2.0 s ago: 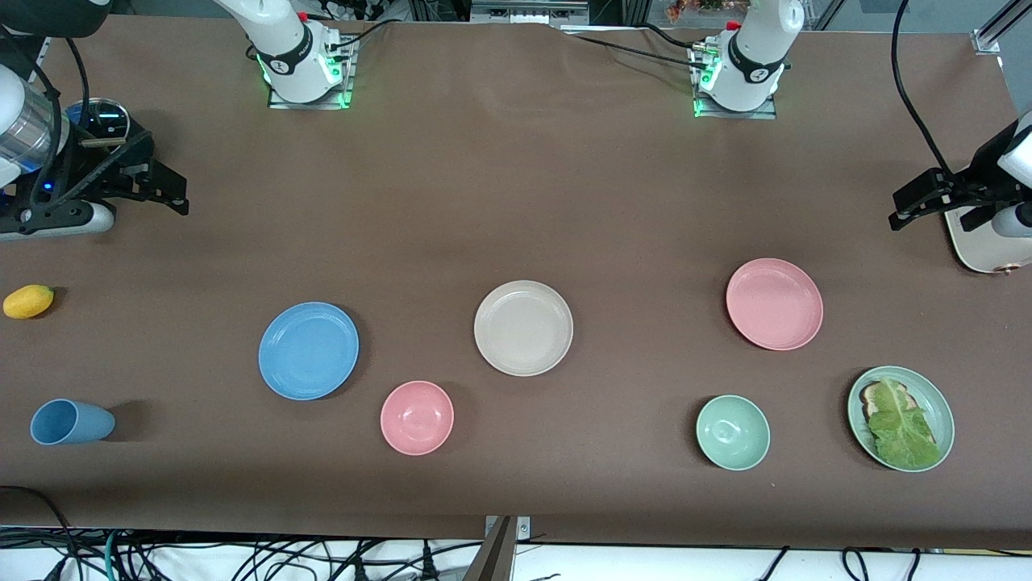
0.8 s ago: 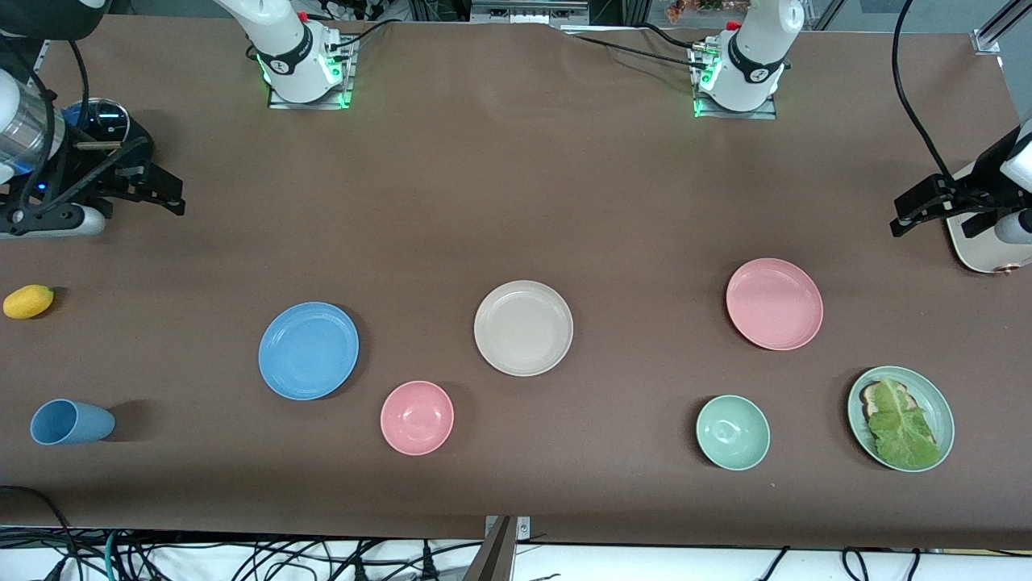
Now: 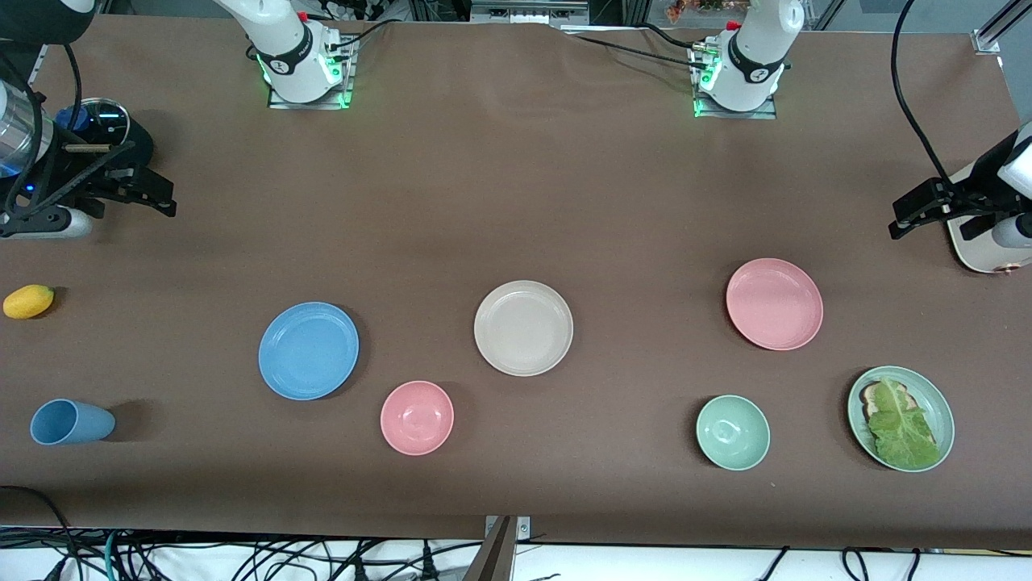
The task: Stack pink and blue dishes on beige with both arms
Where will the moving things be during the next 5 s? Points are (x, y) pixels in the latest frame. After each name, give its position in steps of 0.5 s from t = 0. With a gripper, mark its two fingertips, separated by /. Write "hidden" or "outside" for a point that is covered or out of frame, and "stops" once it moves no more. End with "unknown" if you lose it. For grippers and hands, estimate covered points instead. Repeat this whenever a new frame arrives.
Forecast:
robot's left gripper: (894, 232)/(960, 233) (893, 232)/(960, 233) (893, 232)/(960, 233) (891, 235)/(956, 236) (889, 248)/(954, 249) (864, 279)/(920, 277) (839, 304)/(887, 300) (817, 306)/(862, 305) (795, 307)/(835, 308) (804, 312)/(818, 312) (816, 317)/(818, 317)
robot's right gripper: (105, 213)/(170, 211) (105, 213)/(170, 211) (105, 213)/(170, 211) (105, 213)/(170, 211) (105, 213)/(171, 211) (107, 215)/(172, 213) (112, 220)/(177, 218) (126, 233)/(189, 231) (161, 251)/(220, 248) (176, 263)/(231, 261) (178, 288)/(233, 286)

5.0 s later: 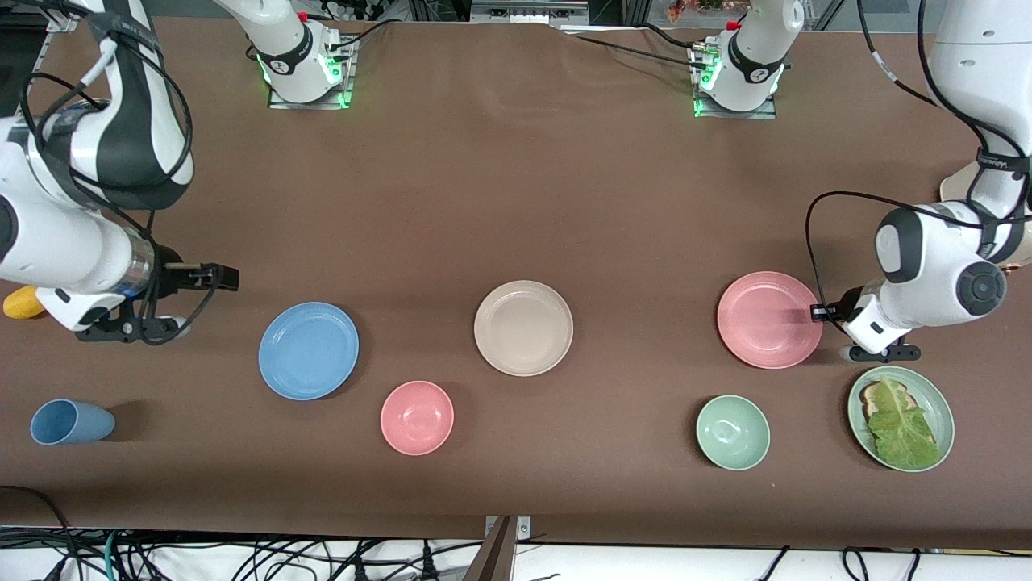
pink plate: (769, 320) (728, 314) (626, 309) (552, 317) (531, 325) (522, 328) stops
blue plate: (308, 350) (308, 350) (308, 350) (309, 350) (313, 348) (315, 346) (327, 339) (378, 328) (462, 320) (517, 316) (521, 320)
robot's left gripper: (816, 317)/(818, 317) (780, 307)/(782, 307) (667, 295)/(669, 295) (595, 304)/(597, 304) (575, 314)/(579, 313) (573, 331)/(607, 322) (599, 331)/(643, 321) (679, 339)/(726, 333) (771, 322)/(819, 320) (828, 276)/(884, 276) (860, 233)/(923, 231)
robot's right gripper: (178, 288)/(233, 286) (204, 335)/(253, 329) (216, 342)/(259, 338) (233, 349)/(273, 345) (254, 350)/(273, 348) (267, 350)/(270, 350) (260, 344)/(262, 344) (324, 327)/(326, 327) (422, 305)/(424, 305) (474, 300)/(476, 300) (474, 300)/(475, 301)

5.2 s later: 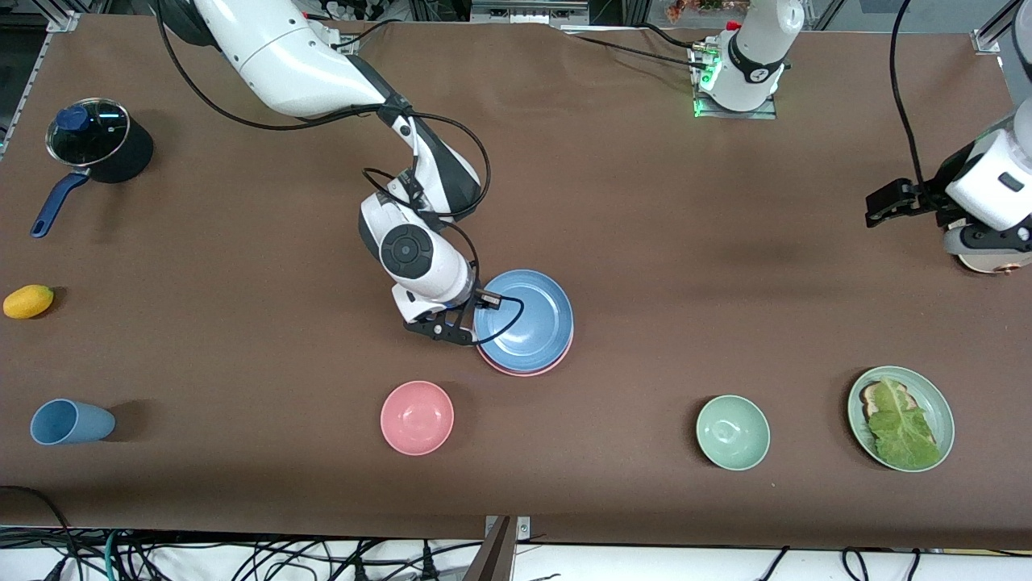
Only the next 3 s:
robot's left gripper: (869, 220)/(935, 220) (882, 220)/(949, 220) (883, 226)/(949, 226) stops
robot's right gripper: (477, 303)/(479, 304) (449, 314)/(473, 322) (337, 315)/(388, 326) (233, 259)/(292, 265) (169, 204)/(231, 204) (145, 177)/(210, 177) (140, 180)/(205, 180)

